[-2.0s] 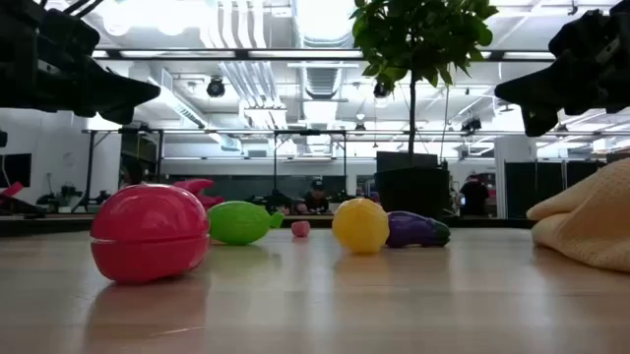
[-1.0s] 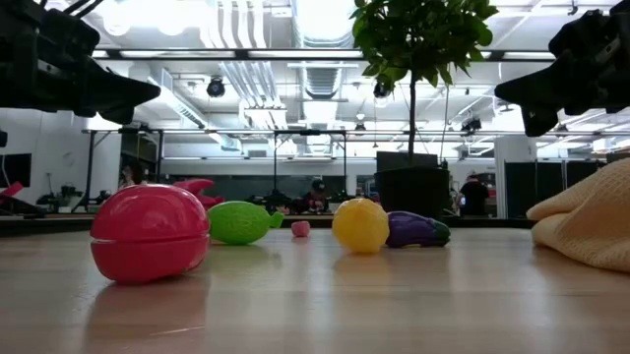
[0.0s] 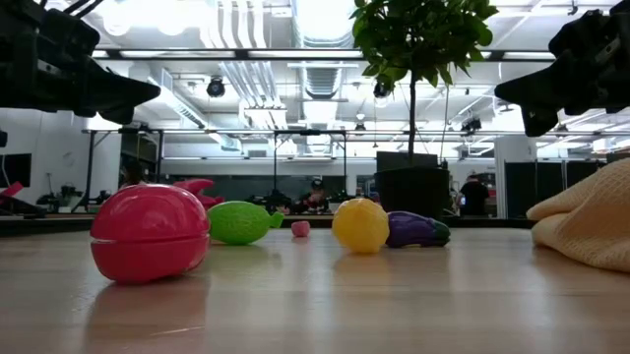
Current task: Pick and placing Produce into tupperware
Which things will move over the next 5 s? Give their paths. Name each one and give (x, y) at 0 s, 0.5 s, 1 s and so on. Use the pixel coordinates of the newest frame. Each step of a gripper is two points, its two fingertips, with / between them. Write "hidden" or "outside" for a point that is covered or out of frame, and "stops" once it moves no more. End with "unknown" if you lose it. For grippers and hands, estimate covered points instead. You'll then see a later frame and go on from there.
robot's left gripper: (158, 102)/(158, 102) (158, 102)/(158, 102) (158, 102)/(158, 102) (158, 102)/(158, 102) (158, 102)/(158, 102) (158, 102)/(158, 102) (159, 97)/(159, 97) (161, 61)/(161, 61) (160, 14)/(160, 14) (175, 35)/(175, 35) (174, 33)/(174, 33)
robot's right gripper: (494, 94)/(494, 94) (494, 94)/(494, 94) (494, 94)/(494, 94) (494, 94)/(494, 94) (494, 94)/(494, 94) (494, 94)/(494, 94) (493, 87)/(493, 87) (507, 31)/(506, 32) outside outside outside

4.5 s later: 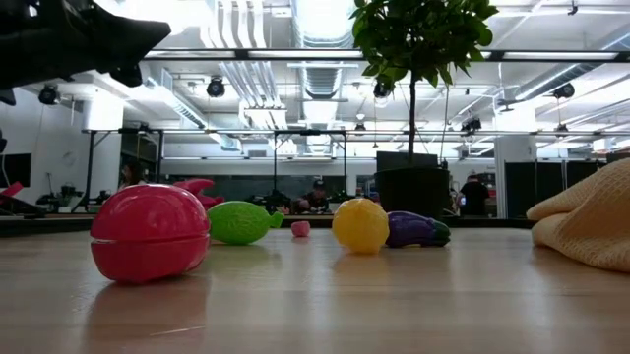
robot's right gripper: outside outside (455, 10)/(452, 12) (446, 117)/(444, 107) (449, 202)/(451, 180) (433, 222)/(432, 205) (431, 244)/(425, 229) (427, 244)/(422, 231) (434, 248)/(430, 237) (436, 247)/(434, 241) (436, 239)/(436, 238)

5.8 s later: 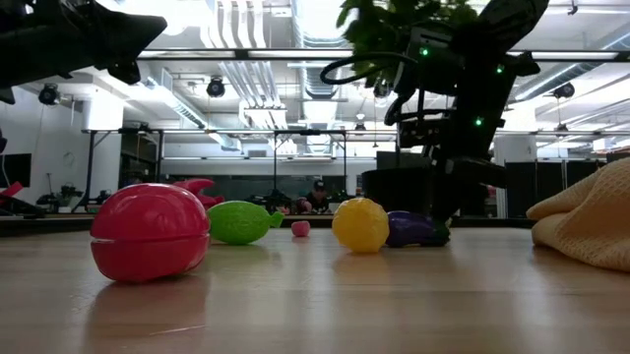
long yellow toy vegetable: hidden (437, 189) (449, 105) (360, 35) hidden hidden hidden hidden hidden hidden hidden
robot's left gripper: (171, 28)/(171, 28) (171, 28)/(171, 28) (171, 27)/(171, 27) (170, 26)/(170, 26) outside outside outside outside outside outside outside
robot's right gripper: (433, 224)/(432, 223) (447, 191)/(446, 190) (455, 109)/(454, 110) (364, 22)/(363, 24) outside outside outside outside outside outside outside

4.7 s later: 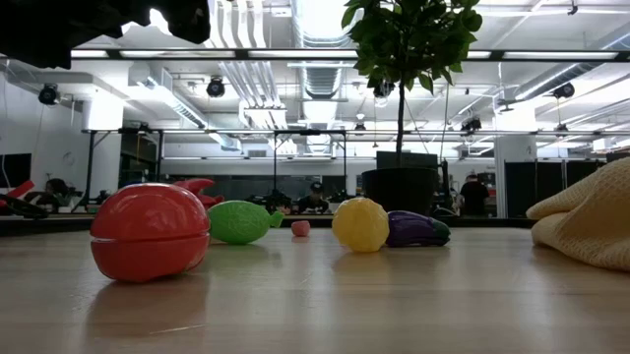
robot's right gripper: outside outside outside outside outside outside outside/(354, 8) (368, 32)/(370, 38) (368, 39)/(370, 44) (371, 46)/(372, 50) (371, 46)/(372, 50)

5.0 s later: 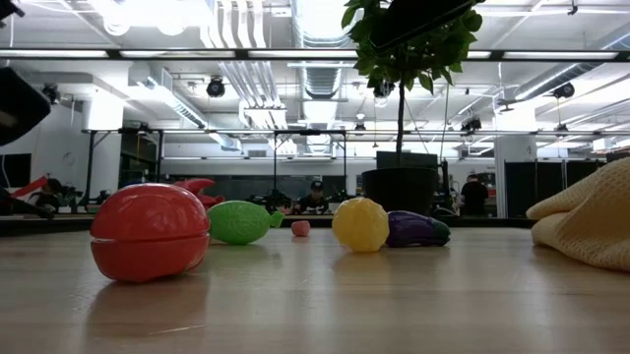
robot's right gripper: (371, 46)/(372, 50) (371, 47)/(372, 50) (371, 47)/(372, 50) (370, 47)/(372, 50) (371, 47)/(372, 50) (353, 33)/(356, 38) (391, 99)/(389, 100) (403, 144)/(391, 138) (404, 200)/(392, 188) (405, 221)/(392, 210) (413, 259)/(401, 241)

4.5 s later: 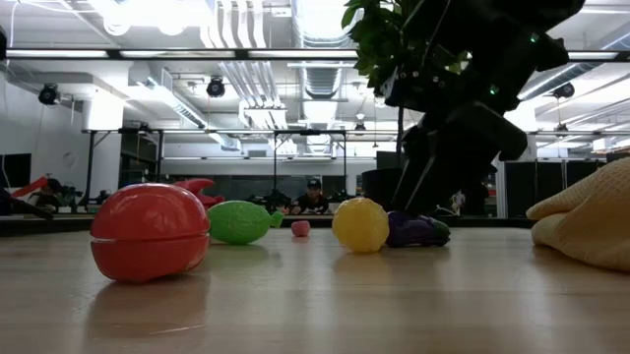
purple toy eggplant: (413, 230) (413, 230) (413, 230) (409, 223) (393, 188) (376, 152) (348, 99) (301, 18) hidden hidden hidden
robot's right gripper: (405, 221)/(392, 210) (413, 259)/(401, 241) (408, 257)/(396, 240) (408, 255)/(399, 244) (407, 247)/(402, 241) (386, 201)/(383, 198) (325, 88)/(324, 93) (262, 10)/(264, 22) outside outside outside

